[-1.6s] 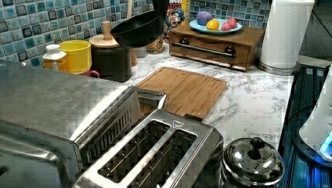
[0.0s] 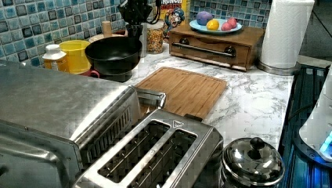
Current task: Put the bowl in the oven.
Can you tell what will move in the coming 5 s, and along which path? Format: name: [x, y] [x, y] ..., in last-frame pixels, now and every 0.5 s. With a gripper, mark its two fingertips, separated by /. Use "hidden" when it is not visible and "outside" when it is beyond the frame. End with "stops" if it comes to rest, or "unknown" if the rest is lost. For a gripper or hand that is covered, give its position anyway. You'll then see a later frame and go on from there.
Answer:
black robot gripper: [132, 45]/[136, 43] [121, 57]/[124, 56] [109, 69]/[113, 68] [97, 81]/[101, 81] [93, 89]/[97, 89] [89, 96]/[94, 96] [84, 99]/[89, 100] [75, 97]/[92, 100] [74, 87]/[95, 91] [81, 78]/[103, 83] [81, 76]/[103, 80]

